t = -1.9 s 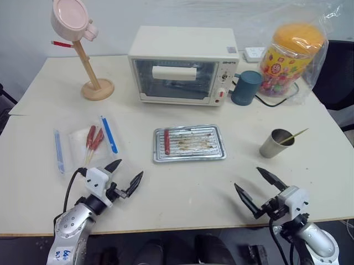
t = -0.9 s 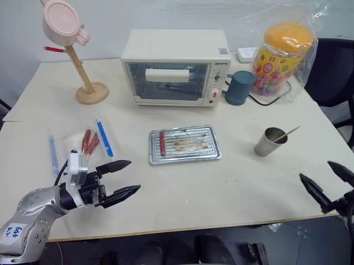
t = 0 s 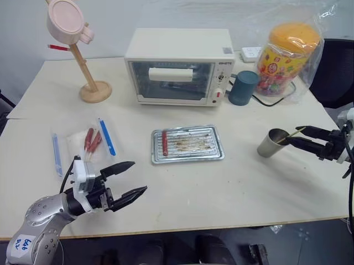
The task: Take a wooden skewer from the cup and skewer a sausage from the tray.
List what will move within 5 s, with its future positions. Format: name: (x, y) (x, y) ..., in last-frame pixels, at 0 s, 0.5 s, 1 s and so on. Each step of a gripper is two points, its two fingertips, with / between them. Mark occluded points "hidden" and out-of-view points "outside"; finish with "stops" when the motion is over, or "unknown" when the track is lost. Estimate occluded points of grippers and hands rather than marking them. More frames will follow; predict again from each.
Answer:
wooden skewer: (283, 139) (283, 137) (300, 102) (250, 107) (192, 129) (184, 138) (173, 135) (93, 149) (98, 140) (102, 140) (102, 139)
left gripper: (135, 162)/(147, 187) (138, 158)/(150, 181) (142, 151)/(153, 174) (155, 137)/(166, 160) (168, 131)/(179, 153) (175, 137)/(179, 145) (165, 139)/(167, 142) (90, 150)/(92, 152) (96, 140)/(98, 142) (100, 141)/(102, 143) (101, 139)/(103, 141)
right gripper: (285, 139)/(295, 128) (288, 134)/(290, 131) (318, 92)/(319, 89) (267, 96)/(268, 92) (205, 118)/(206, 115) (194, 129)/(195, 126) (200, 125)/(200, 119) (228, 190)/(231, 165) (174, 150)/(186, 130) (152, 145)/(160, 129) (154, 142)/(157, 133)

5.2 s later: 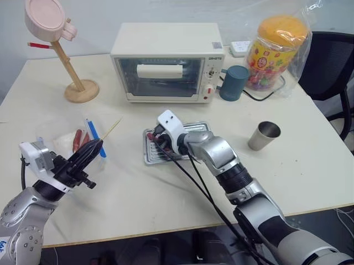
wooden skewer: (102, 138) (104, 138) (112, 147) (133, 173) (142, 171) (143, 169) (145, 169) (149, 168) stops
red sausage: (158, 142) (164, 140) (173, 144) (187, 160) stops
left gripper: (101, 139)/(103, 141) (103, 139)/(105, 141) (110, 147)/(112, 150) (131, 171)/(131, 175) (140, 169)/(141, 173) (141, 167)/(141, 171) (143, 167)/(144, 171) (147, 167)/(147, 171) stops
right gripper: (154, 141)/(156, 134) (161, 142)/(163, 135) (173, 148)/(174, 140) (189, 164)/(187, 156) stops

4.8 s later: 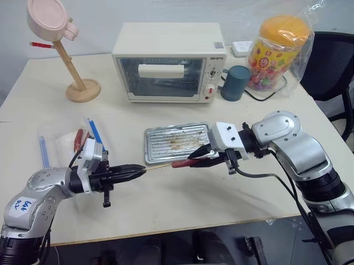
right gripper: (189, 167)/(188, 158) (189, 167)/(188, 159) (190, 168)/(188, 159) (191, 167)/(188, 159) (191, 167)/(189, 159) (191, 167)/(189, 159) (192, 167)/(189, 157) (196, 165)/(193, 149) (202, 172)/(200, 151) (196, 173)/(195, 153) (194, 170)/(193, 155)

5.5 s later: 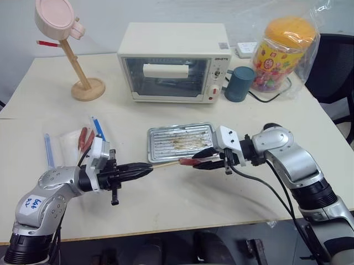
wooden skewer: (155, 167) (156, 166) (157, 166) (158, 166) (158, 167) (159, 169) (161, 172) (163, 171) (164, 171) (166, 171) (170, 171)
red sausage: (191, 162) (192, 162) (192, 162) (194, 162) (198, 162) (202, 162) (204, 161) (205, 162) stops
left gripper: (153, 165)/(153, 169) (153, 165)/(154, 169) (154, 164)/(155, 168) (155, 164)/(156, 168) (155, 165)/(156, 169) (157, 167)/(158, 171) (158, 169)/(159, 173) (160, 169)/(161, 173) (161, 169)/(162, 173) (164, 169)/(164, 173) (167, 169)/(168, 173)
right gripper: (192, 167)/(192, 158) (192, 167)/(191, 158) (191, 168)/(191, 158) (192, 169)/(191, 158) (196, 167)/(197, 159) (201, 167)/(201, 159) (204, 166)/(204, 158) (205, 168)/(205, 160) stops

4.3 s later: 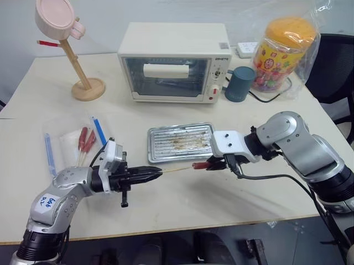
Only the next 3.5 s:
wooden skewer: (165, 172) (168, 171) (172, 171) (176, 169) (179, 168) (171, 170) (123, 153) (76, 136)
red sausage: (206, 165) (206, 164) (206, 164) (206, 163) (206, 162) (200, 162) (142, 137) (84, 113)
left gripper: (162, 169)/(163, 173) (166, 169)/(166, 173) (170, 168)/(170, 172) (173, 167)/(174, 171) (176, 166)/(177, 170) (169, 168)/(169, 172) (121, 153)/(123, 155) (74, 138)/(77, 139)
right gripper: (206, 169)/(206, 161) (206, 169)/(206, 161) (206, 168)/(206, 160) (206, 167)/(206, 159) (205, 167)/(204, 156) (209, 169)/(202, 144) (213, 167)/(215, 138) (218, 164)/(229, 133)

